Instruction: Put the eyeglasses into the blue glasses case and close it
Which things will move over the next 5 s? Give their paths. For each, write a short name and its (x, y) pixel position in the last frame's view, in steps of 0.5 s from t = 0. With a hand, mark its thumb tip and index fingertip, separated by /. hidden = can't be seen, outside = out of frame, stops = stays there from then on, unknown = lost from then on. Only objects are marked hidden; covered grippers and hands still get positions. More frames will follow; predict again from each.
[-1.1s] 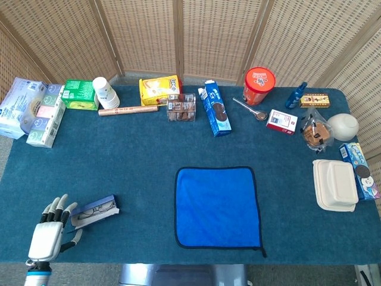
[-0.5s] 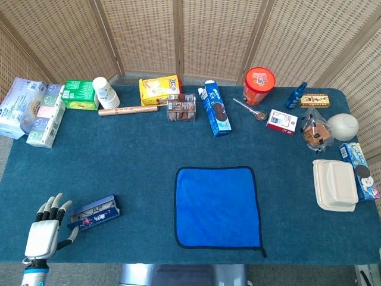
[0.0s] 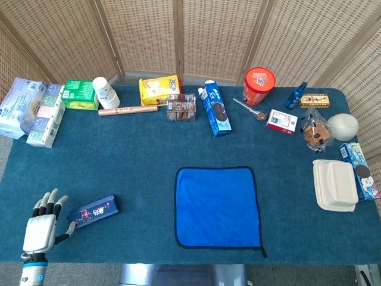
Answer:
blue glasses case: (93, 212) (93, 211) (93, 211) (93, 211) (93, 211) (93, 211) (93, 211) (93, 211) (95, 211) (98, 206) (110, 194)
left robot hand: (74, 222)/(67, 197) (70, 216)/(61, 192) (69, 214)/(59, 190) (69, 213)/(58, 188) (73, 213)/(61, 190) (83, 216)/(73, 198) (86, 219)/(79, 197) (89, 222)/(84, 198) (95, 220)/(91, 201) (98, 215)/(95, 197) (108, 203)/(108, 184)

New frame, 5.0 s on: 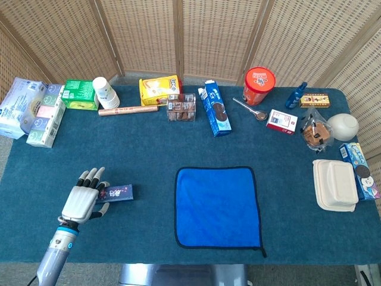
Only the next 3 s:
blue glasses case: (110, 194) (125, 182) (137, 177) stops
left robot hand: (108, 203)/(108, 184) (120, 190)/(125, 172) (133, 185)/(138, 167) (127, 187)/(131, 161) (106, 198)/(107, 167) (75, 217)/(70, 185) (59, 229)/(53, 196)
right robot hand: outside outside outside outside (364, 233)/(380, 193) (340, 221)/(360, 183) (322, 217)/(336, 181)

